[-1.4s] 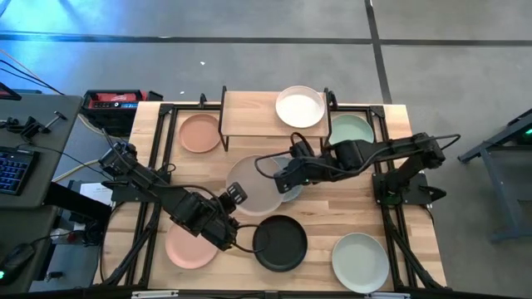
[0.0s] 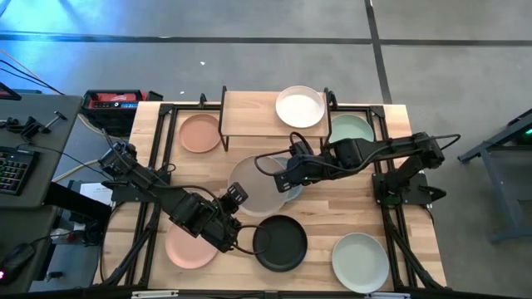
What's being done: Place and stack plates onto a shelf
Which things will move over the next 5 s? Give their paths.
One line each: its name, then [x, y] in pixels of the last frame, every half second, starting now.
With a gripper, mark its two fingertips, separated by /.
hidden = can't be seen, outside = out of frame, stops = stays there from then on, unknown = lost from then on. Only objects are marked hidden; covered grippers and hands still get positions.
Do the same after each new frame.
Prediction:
robot's left gripper: [240, 202]/[239, 203] [240, 201]/[237, 206] [238, 196]/[236, 201] [238, 194]/[236, 199] [237, 195]/[235, 200] [236, 200]/[234, 205] [239, 191]/[236, 198] [238, 197]/[234, 204] [238, 196]/[234, 203] [240, 193]/[235, 199] [242, 196]/[237, 203]

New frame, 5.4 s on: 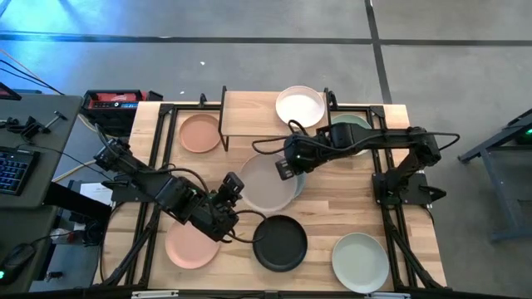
beige plate: [268, 183] [270, 167] [284, 137] [296, 113] [299, 107] [302, 101] [302, 101] [302, 103] stops
robot's left gripper: [241, 197]/[236, 203] [244, 187]/[240, 194] [246, 163]/[245, 171] [245, 145]/[246, 154] [243, 135]/[245, 143] stops
robot's right gripper: [291, 167]/[291, 167] [292, 152]/[292, 152] [302, 122]/[302, 122] [320, 90]/[320, 90] [324, 76]/[324, 76] [321, 89]/[321, 89] [321, 92]/[321, 92] [321, 93]/[321, 93] [320, 93]/[321, 93] [320, 97]/[322, 97] [316, 112]/[318, 110]

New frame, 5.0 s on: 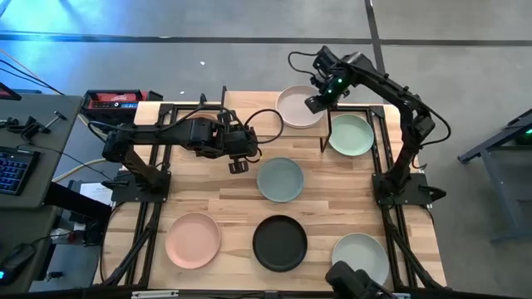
robot's left gripper: [243, 134]/[245, 143] [243, 134]/[245, 143] [243, 134]/[245, 143] [243, 134]/[245, 143] [243, 134]/[245, 143] [241, 137]/[244, 145] [228, 142]/[231, 150] [225, 156]/[228, 164] [222, 180]/[224, 188] [213, 203]/[214, 212] [205, 208]/[207, 217]
robot's right gripper: [316, 112]/[318, 110] [316, 115]/[319, 114] [315, 117]/[317, 115] [312, 119]/[314, 118] [309, 121]/[312, 120] [308, 122]/[310, 121] [305, 147]/[306, 145] [303, 171]/[305, 169] [306, 191]/[309, 189] [305, 201]/[308, 200] [303, 194]/[306, 193]

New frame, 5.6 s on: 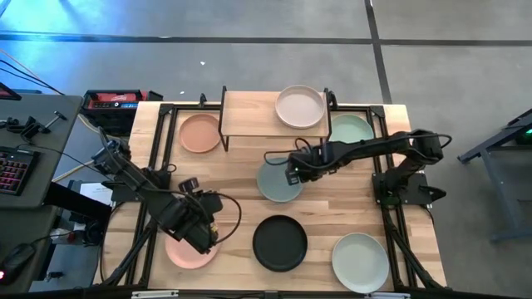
blue-grey plate: [280, 179] [280, 179] [280, 179] [280, 179] [280, 182] [279, 187] [280, 183] [281, 179] [285, 161] [295, 121] [304, 81]
robot's left gripper: [209, 199]/[212, 207] [213, 189]/[216, 196] [215, 182]/[218, 189] [216, 178]/[219, 185] [216, 178]/[219, 185] [216, 178]/[219, 186] [215, 180]/[219, 187] [217, 180]/[220, 188] [218, 179]/[221, 186] [219, 171]/[223, 178] [220, 164]/[224, 171]
robot's right gripper: [302, 177]/[305, 177] [301, 171]/[306, 170] [299, 171]/[303, 169] [298, 172]/[302, 170] [299, 176]/[299, 175] [300, 180]/[300, 180] [300, 177]/[300, 177] [301, 171]/[301, 171] [305, 154]/[305, 154] [315, 107]/[315, 107] [327, 80]/[327, 80]

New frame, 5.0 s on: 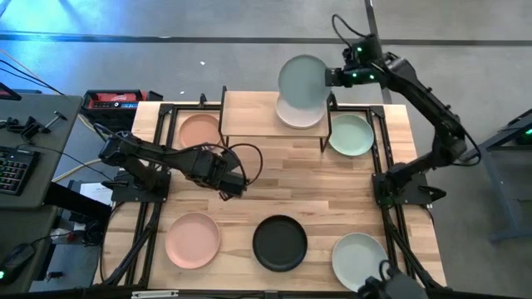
blue-grey plate: [304, 81] [302, 97] [301, 103] [300, 105] stops
robot's left gripper: [220, 164]/[224, 171] [219, 163]/[224, 170] [221, 163]/[225, 170] [221, 163]/[226, 170] [221, 163]/[226, 170] [222, 164]/[226, 171] [222, 165]/[226, 172] [223, 162]/[228, 169] [216, 157]/[220, 163] [205, 149]/[210, 155] [186, 146]/[192, 151]
robot's right gripper: [327, 80]/[327, 80] [322, 94]/[322, 94] [321, 97]/[321, 97] [320, 97]/[323, 97] [316, 90]/[320, 90] [312, 109]/[316, 108] [312, 114]/[315, 113] [304, 112]/[307, 111] [303, 114]/[306, 112] [306, 116]/[309, 114] [307, 120]/[309, 118]

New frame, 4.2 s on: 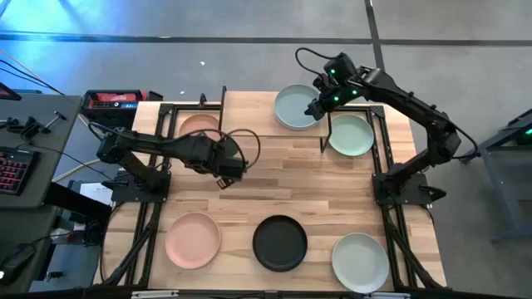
robot's left gripper: [215, 154]/[220, 161] [194, 146]/[200, 151] [188, 146]/[193, 151] [188, 147]/[192, 153] [190, 148]/[194, 153] [201, 145]/[206, 149] [202, 148]/[206, 152] [195, 148]/[200, 152] [183, 143]/[190, 144] [181, 142]/[187, 141] [182, 146]/[188, 143]
robot's right gripper: [305, 113]/[307, 112] [308, 118]/[310, 116] [306, 121]/[309, 119] [305, 124]/[307, 122] [306, 122]/[308, 120] [306, 122]/[308, 120] [305, 122]/[308, 119] [305, 122]/[308, 119] [304, 123]/[307, 121] [305, 121]/[308, 118] [308, 110]/[310, 107]

